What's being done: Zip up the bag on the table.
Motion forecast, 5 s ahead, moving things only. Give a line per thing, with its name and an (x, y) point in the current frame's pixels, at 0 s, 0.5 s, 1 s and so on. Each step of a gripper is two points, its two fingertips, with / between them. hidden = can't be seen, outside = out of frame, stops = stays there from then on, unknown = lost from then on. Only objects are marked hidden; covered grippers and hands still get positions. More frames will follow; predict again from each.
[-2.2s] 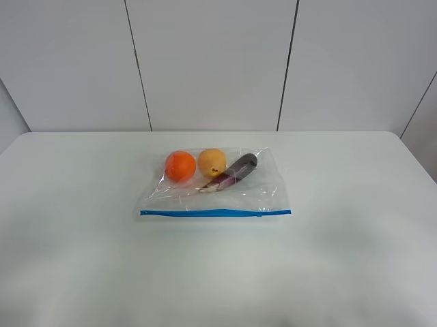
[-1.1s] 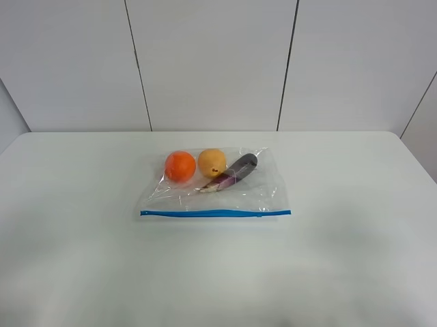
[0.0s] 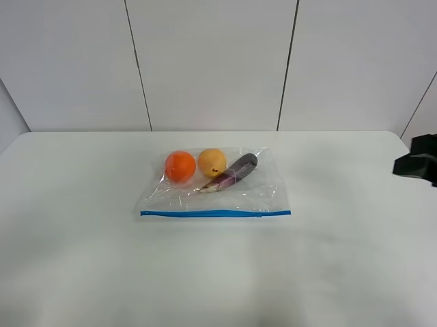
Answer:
clear zip bag with produce: (215, 183) (215, 183) (215, 183) (215, 183) (215, 183) (215, 182) (214, 182) (214, 181) (213, 181) (212, 179) (210, 171)
left gripper: outside outside outside outside outside outside outside outside outside (15, 162)/(40, 231) (88, 134)/(105, 191)
right gripper: (393, 169)/(432, 184) (351, 181)/(381, 196) (308, 194)/(330, 207) (287, 199)/(304, 213) (274, 197)/(290, 211) (275, 198)/(286, 210) (275, 200)/(283, 208) (278, 204)/(281, 207) (276, 204)/(279, 207) (274, 203)/(277, 206) (272, 185)/(274, 189)

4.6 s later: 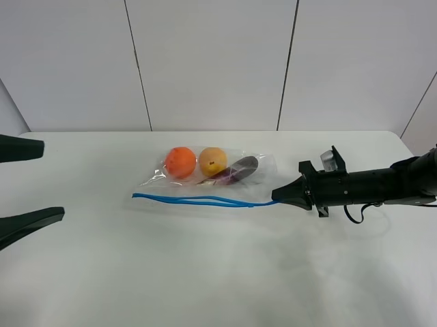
clear zip bag with produce: (210, 176) (210, 169) (210, 164) hidden (210, 165) hidden hidden hidden hidden (216, 162) (216, 162)
left gripper: (44, 149)/(64, 213) (105, 128)/(121, 183) (187, 140)/(193, 187) (253, 163)/(253, 193) (253, 173)/(253, 188) (251, 176)/(251, 183) (244, 176)/(244, 178) (223, 171)/(223, 173) (202, 166)/(202, 168) (176, 160)/(176, 162) (154, 155)/(154, 157)
right gripper: (272, 196)/(274, 200) (272, 181)/(274, 185) (272, 172)/(274, 176) (272, 173)/(274, 177) (272, 172)/(274, 177) (272, 172)/(274, 177) (272, 172)/(274, 177) (271, 173)/(273, 177) stops

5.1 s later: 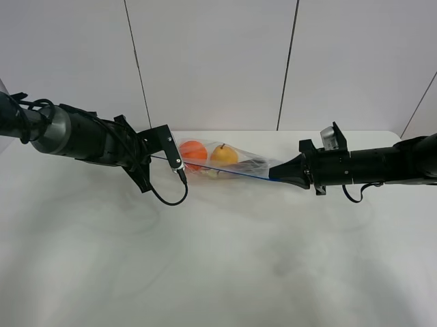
left gripper: (151, 155)/(151, 157) (143, 150)/(143, 158) (174, 126)/(174, 143) (216, 115)/(213, 138) (204, 126)/(195, 148) (149, 135)/(138, 156) (102, 135)/(91, 154) (84, 106)/(78, 117) (72, 75)/(70, 87) outside outside
right gripper: (268, 174)/(270, 178) (273, 178)/(275, 182) (273, 179)/(275, 183) (273, 180)/(276, 184) (274, 183)/(276, 187) (274, 186)/(276, 190) (274, 188)/(277, 192) stops

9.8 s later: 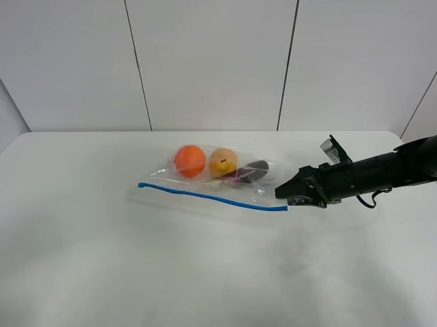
clear zip bag with produce: (216, 176) (218, 188) stops
right gripper: (275, 194)/(287, 202) (277, 163)/(291, 172) (314, 138)/(323, 151) (350, 113)/(355, 131) outside outside outside outside outside outside outside

